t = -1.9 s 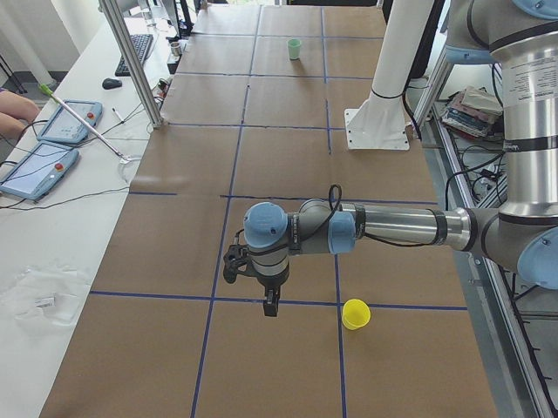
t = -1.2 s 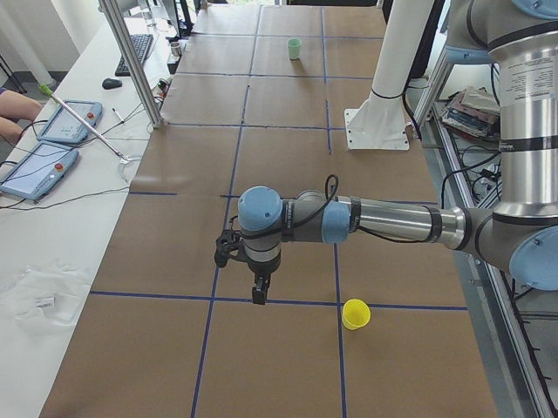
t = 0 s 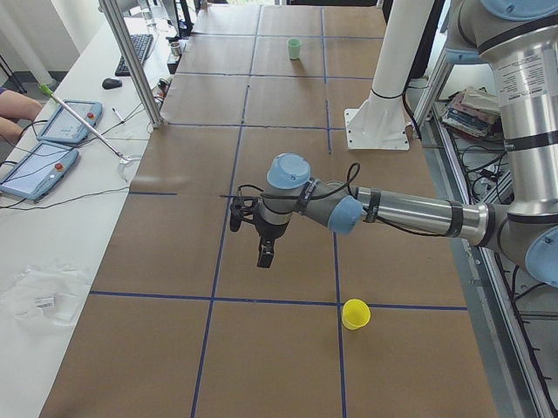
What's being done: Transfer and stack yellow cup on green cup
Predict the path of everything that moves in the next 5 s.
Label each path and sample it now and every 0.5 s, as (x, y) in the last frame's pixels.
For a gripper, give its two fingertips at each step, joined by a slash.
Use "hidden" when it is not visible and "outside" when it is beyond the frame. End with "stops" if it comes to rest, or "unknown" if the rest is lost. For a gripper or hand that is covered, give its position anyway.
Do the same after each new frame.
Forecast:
robot's left gripper: (261, 266)/(263, 238) (278, 277)/(272, 252) (285, 294)/(273, 270) (289, 298)/(271, 278) (299, 307)/(274, 291) (313, 300)/(285, 289) (348, 297)/(319, 294) (359, 293)/(331, 292) (360, 293)/(333, 292) (365, 299)/(337, 297) (366, 311)/(338, 309)

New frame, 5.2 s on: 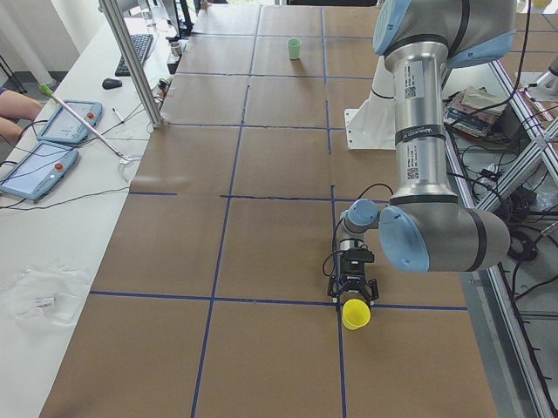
yellow cup: (356, 314) (356, 314) (356, 315) (356, 317) (356, 319) (324, 320) (285, 313) (229, 280) (200, 228) (190, 162) (181, 95)
robot's left gripper: (367, 314)/(339, 312) (368, 319)/(340, 317) (368, 325)/(340, 322) (366, 329)/(344, 327) (365, 334)/(343, 331) (341, 338)/(319, 333) (296, 336)/(275, 327) (234, 310)/(218, 296) (188, 249)/(180, 233) (163, 168)/(163, 151) (171, 108)/(176, 94)

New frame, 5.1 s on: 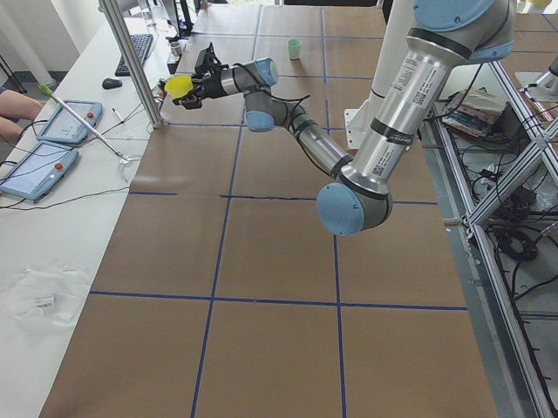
yellow cup: (180, 87) (211, 74) (219, 75) (228, 77) (234, 78) (236, 79) stops
robot's left gripper: (175, 103)/(180, 90) (203, 86)/(207, 74) (217, 82)/(220, 72) (224, 85)/(227, 75) (229, 86)/(231, 77) stops
robot's right gripper: (285, 8)/(282, 3) (268, 8)/(267, 3) (257, 19)/(256, 14) (250, 29)/(251, 23) (234, 48)/(236, 40) (241, 64)/(242, 55) (237, 70)/(239, 60) (234, 72)/(236, 61) (236, 76)/(238, 66) (234, 79)/(236, 72) (234, 79)/(235, 73)

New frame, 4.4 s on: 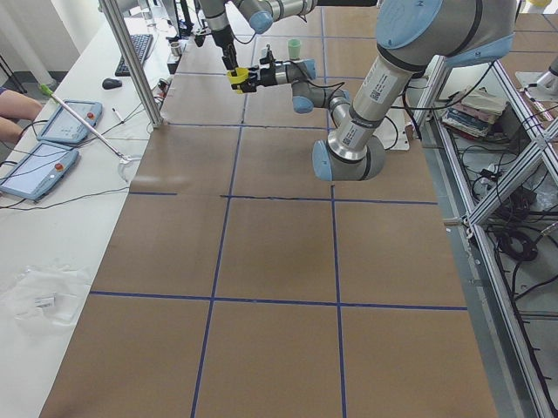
yellow cup: (238, 80) (238, 80) (238, 80) (238, 80) (238, 79) (237, 78) (234, 61) (230, 44) (240, 35) (259, 33) (279, 31)
robot's left gripper: (232, 88)/(234, 79) (232, 88)/(234, 79) (232, 88)/(234, 79) (232, 88)/(234, 79) (232, 88)/(234, 79) (233, 92)/(237, 80) (234, 97)/(237, 85) (233, 93)/(237, 81) (229, 91)/(235, 80) (227, 102)/(234, 89) (226, 119)/(232, 104)
robot's right gripper: (235, 79)/(236, 71) (234, 79)/(235, 73) (235, 79)/(235, 74) (235, 78)/(236, 74) (236, 75)/(236, 74) (237, 72)/(237, 71) (228, 50)/(228, 50) (222, 32)/(223, 32) (242, 30)/(242, 29) (265, 23)/(265, 23) (281, 24)/(281, 23)

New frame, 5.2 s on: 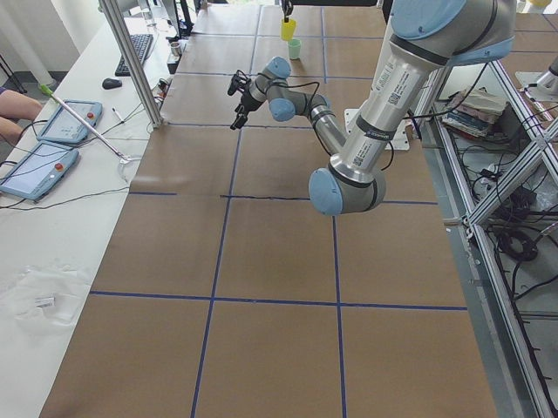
yellow cup: (288, 30) (290, 32) (292, 34) (294, 38) (295, 44) stops
robot's left gripper: (231, 128)/(236, 113) (241, 132)/(243, 117) (242, 131)/(244, 115) (243, 130)/(244, 114) (243, 130)/(244, 114) (243, 134)/(244, 118) (237, 148)/(243, 136) (228, 195)/(240, 178) (248, 261)/(257, 236) (275, 315)/(279, 283) (278, 313)/(282, 281)
robot's right gripper: (285, 26)/(285, 26) (288, 31)/(288, 30) (289, 32)/(289, 31) (292, 31)/(292, 31) (293, 32)/(293, 31) (295, 32)/(290, 26) (299, 22)/(294, 15) (301, 9)/(298, 2) stops

